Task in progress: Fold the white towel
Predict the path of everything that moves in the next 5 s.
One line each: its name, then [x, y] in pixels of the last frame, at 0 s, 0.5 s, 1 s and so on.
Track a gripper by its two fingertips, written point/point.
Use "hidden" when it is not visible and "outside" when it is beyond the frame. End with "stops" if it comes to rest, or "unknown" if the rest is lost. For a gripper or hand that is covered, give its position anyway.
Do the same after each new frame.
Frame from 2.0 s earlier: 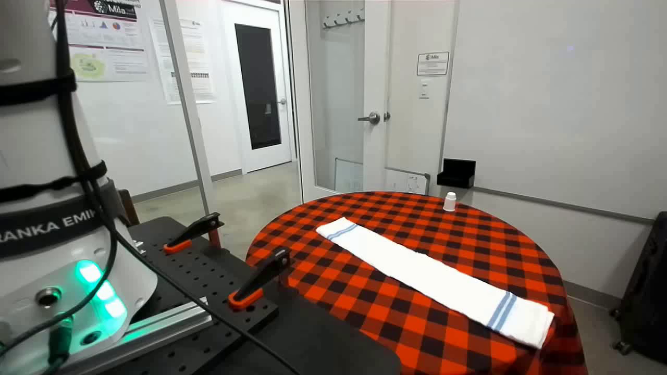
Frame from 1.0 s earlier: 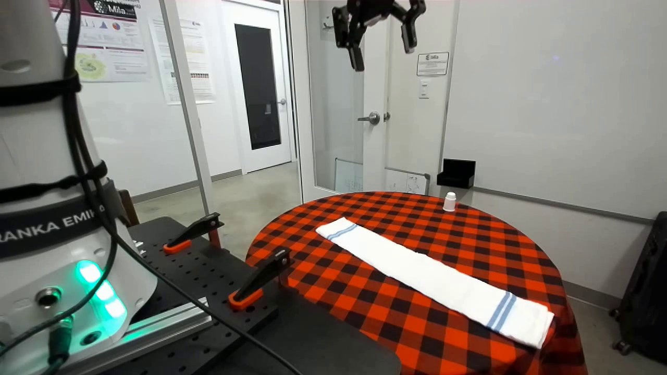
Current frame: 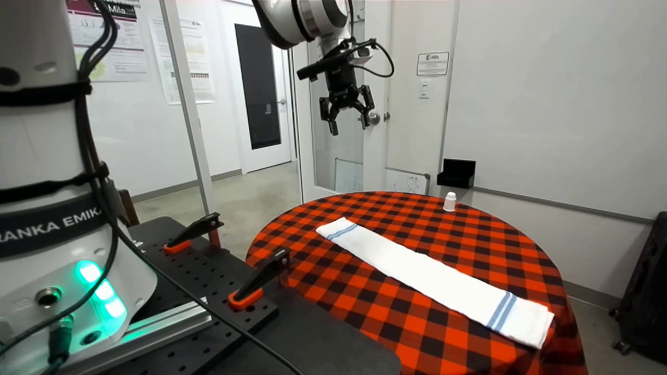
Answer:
gripper: [366, 130]/[338, 136] [359, 156]/[336, 160] [349, 176]/[328, 176] [348, 201]/[327, 199] [343, 210]/[323, 209] [348, 215]/[328, 214] [347, 223]/[327, 220] [344, 228]/[326, 224] [341, 229]/[324, 224] [336, 231]/[326, 228] [333, 230]/[326, 228]

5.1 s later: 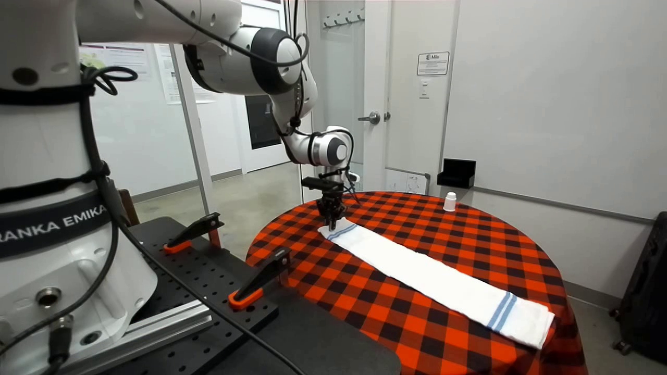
white towel with blue stripes: [429, 278] [411, 262] [392, 245] [371, 226] [346, 202] [349, 198] [370, 200] [395, 212] [390, 214] [383, 215] [375, 217]
gripper: [332, 230]/[327, 228] [332, 224]/[331, 224] [338, 185]/[337, 185] [325, 149]/[324, 149] [314, 118]/[313, 118] [347, 119]/[345, 119] [398, 140]/[396, 141] [423, 147]/[421, 148] [425, 152]/[423, 152] [394, 168]/[392, 168] [357, 162]/[355, 162]

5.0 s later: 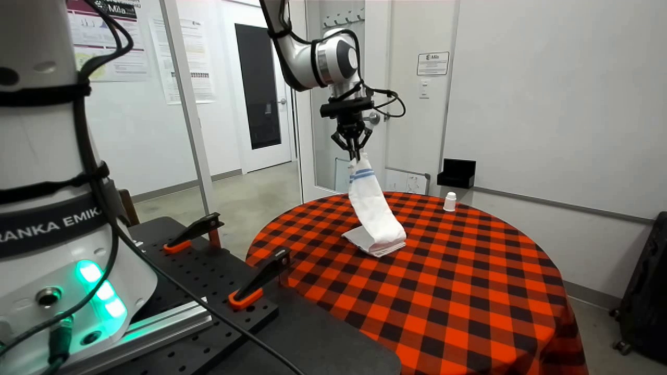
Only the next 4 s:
white towel with blue stripes: [375, 217] [370, 220] [364, 223] [368, 227] [371, 232] [373, 236] stops
gripper: [357, 162]/[355, 162] [347, 166]/[346, 166] [352, 174]/[351, 174] [378, 185]/[376, 185] [377, 210]/[376, 210] [383, 228]/[379, 227] [397, 233]/[378, 227] [421, 219]/[391, 215] [397, 204]/[368, 197]

